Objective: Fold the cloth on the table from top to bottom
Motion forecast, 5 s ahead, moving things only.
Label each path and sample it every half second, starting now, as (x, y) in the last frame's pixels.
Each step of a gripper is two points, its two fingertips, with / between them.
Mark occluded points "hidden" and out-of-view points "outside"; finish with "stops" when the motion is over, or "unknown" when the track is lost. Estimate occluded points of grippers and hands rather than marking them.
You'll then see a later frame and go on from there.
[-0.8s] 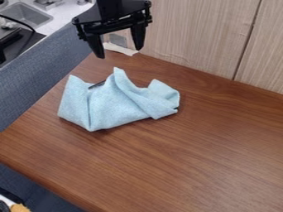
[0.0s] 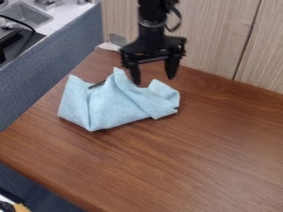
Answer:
light blue cloth: (115, 101) (116, 101) (119, 101) (125, 96) (125, 94) (116, 99) (106, 104) (98, 110) (98, 111) (103, 111) (102, 115)
black robot gripper: (138, 85)/(170, 79) (152, 97)/(179, 95) (165, 104)/(180, 103) (170, 88)/(181, 87) (156, 81)/(165, 80) (115, 87)/(125, 86) (75, 94)/(85, 92) (61, 125)/(72, 123) (61, 138)/(71, 136) (51, 137)/(82, 133) (40, 118)/(79, 112)

